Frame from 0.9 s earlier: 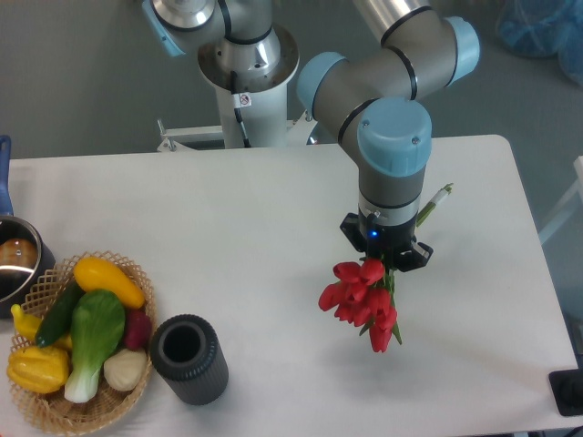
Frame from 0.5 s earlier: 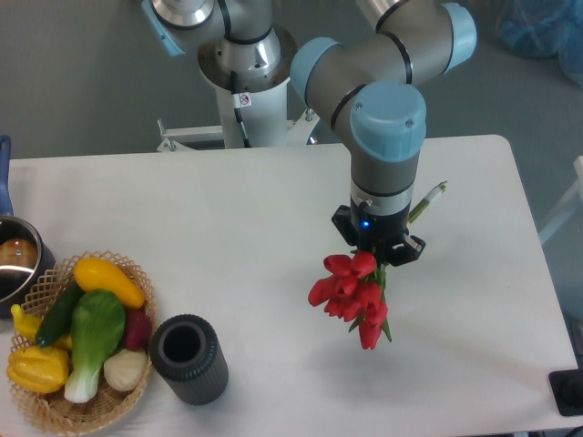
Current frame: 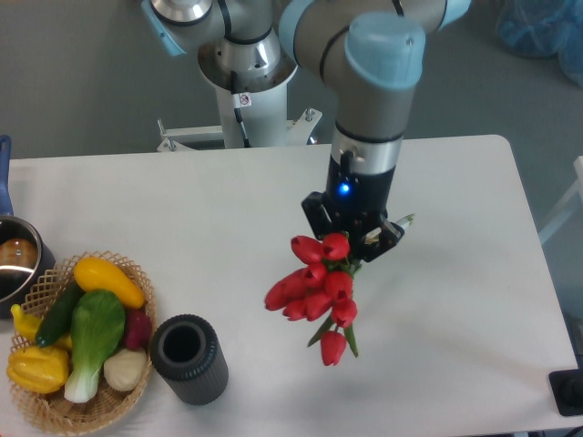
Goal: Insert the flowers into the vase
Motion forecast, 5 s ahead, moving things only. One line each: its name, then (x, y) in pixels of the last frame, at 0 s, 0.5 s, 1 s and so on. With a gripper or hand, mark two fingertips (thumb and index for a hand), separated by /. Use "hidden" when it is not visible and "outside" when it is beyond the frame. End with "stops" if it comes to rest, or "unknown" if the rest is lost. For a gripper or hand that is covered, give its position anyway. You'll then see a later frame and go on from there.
red tulip bouquet: (323, 287) (259, 269) (202, 263) (169, 263) (164, 267) (158, 272) (163, 287) (174, 310) (181, 329) (180, 334) (174, 336)
gripper: (345, 270)/(345, 270) (283, 267)/(283, 267) (205, 258)/(205, 258) (174, 276)/(174, 276) (161, 272)/(161, 272) (163, 285)/(163, 285) (167, 298)/(167, 298) (179, 322)/(179, 322) (185, 338)/(185, 338) (187, 341)/(185, 339) (196, 355)/(175, 321)

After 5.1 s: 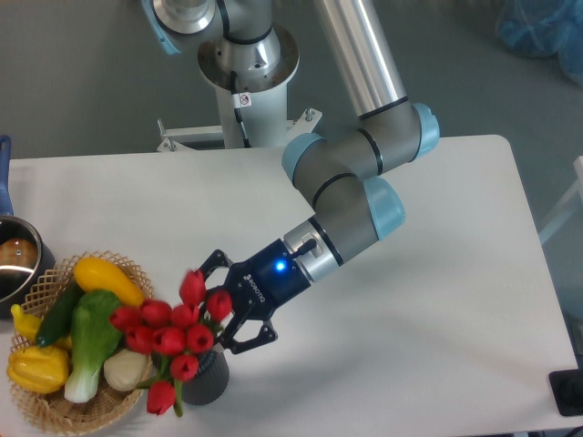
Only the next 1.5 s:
red tulip bouquet: (173, 336) (158, 343) stops
human hand: outside outside (199, 433)/(151, 390) (214, 397)/(159, 379)
gripper: (200, 357)/(176, 317) (215, 359)/(180, 305) (240, 349)/(201, 298) (319, 320)/(271, 285)

